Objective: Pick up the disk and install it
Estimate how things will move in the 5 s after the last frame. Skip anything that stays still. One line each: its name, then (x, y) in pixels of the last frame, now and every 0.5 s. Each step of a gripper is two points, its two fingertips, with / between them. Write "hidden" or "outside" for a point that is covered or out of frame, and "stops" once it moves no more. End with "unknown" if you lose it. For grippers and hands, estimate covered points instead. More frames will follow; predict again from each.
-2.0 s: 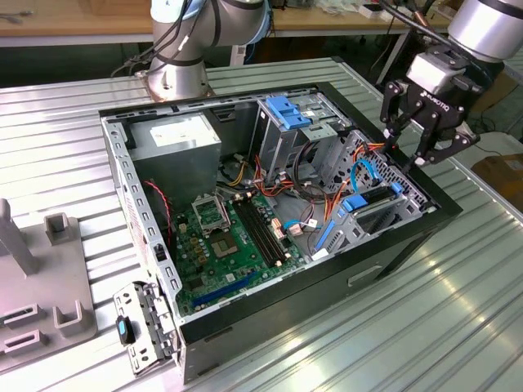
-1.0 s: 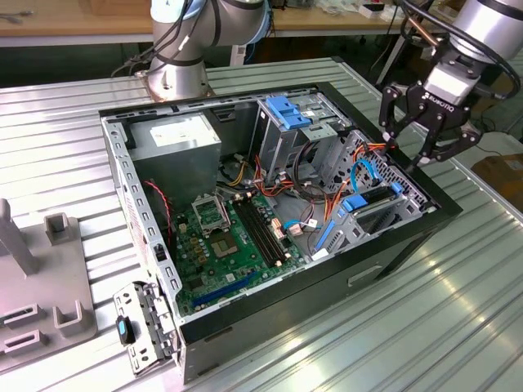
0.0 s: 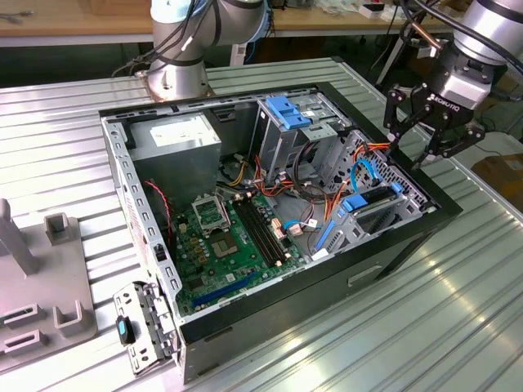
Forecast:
gripper: (391, 151)/(415, 163) (391, 148)/(414, 160) (392, 147)/(416, 159) (391, 147)/(415, 158) (391, 147)/(415, 158) (391, 146)/(414, 158) (390, 145)/(413, 156) (389, 145)/(412, 155) (388, 145)/(412, 154) (391, 147)/(409, 153) (389, 146)/(408, 152)

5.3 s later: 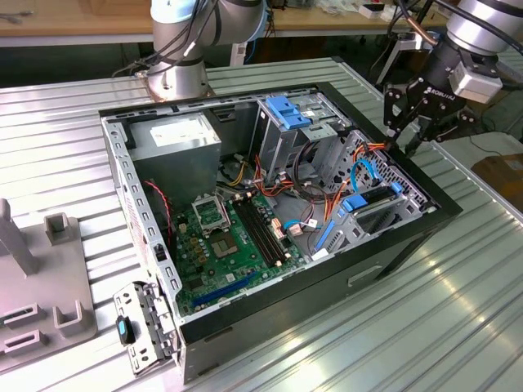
black SATA power connector: (391, 147) (393, 148) (395, 147) (397, 145) (400, 140) (394, 143) (388, 144) (385, 146) (382, 148) stops
gripper: (389, 144)/(408, 150) (392, 145)/(405, 150) (394, 146)/(402, 149) (398, 145)/(402, 146) (401, 140)/(405, 141) (396, 142)/(400, 143) (386, 145)/(390, 146) (382, 146)/(386, 148) (380, 147)/(384, 148) (382, 149)/(386, 151) (382, 151)/(386, 152)

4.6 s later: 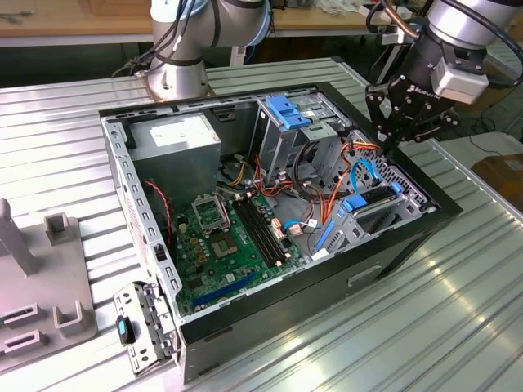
black SATA power connector: (381, 150) (381, 151) (382, 153) (384, 155) (383, 157) (382, 158) (381, 159) (380, 162) (381, 166) (376, 165) (367, 161)
gripper: (382, 150)/(386, 151) (382, 151)/(386, 152) (383, 152)/(387, 153) (385, 154)/(389, 156) (385, 156)/(389, 158) (384, 159)/(387, 161) (383, 161)/(387, 163) (382, 165)/(385, 167) (384, 170)/(387, 172) (381, 169)/(385, 172) (364, 170)/(368, 173)

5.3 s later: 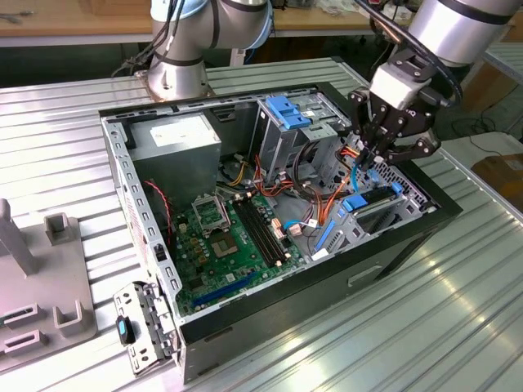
black SATA power connector: (361, 158) (369, 149) (373, 146) (374, 148) (378, 154) (382, 160) (383, 165) (381, 168) (379, 171) stops
gripper: (364, 162)/(368, 165) (366, 151)/(369, 154) (374, 148)/(377, 151) (375, 150)/(378, 153) (378, 154)/(381, 157) (385, 163)/(388, 166) (387, 168)/(390, 171) (383, 173)/(386, 176) (378, 175)/(381, 178) stops

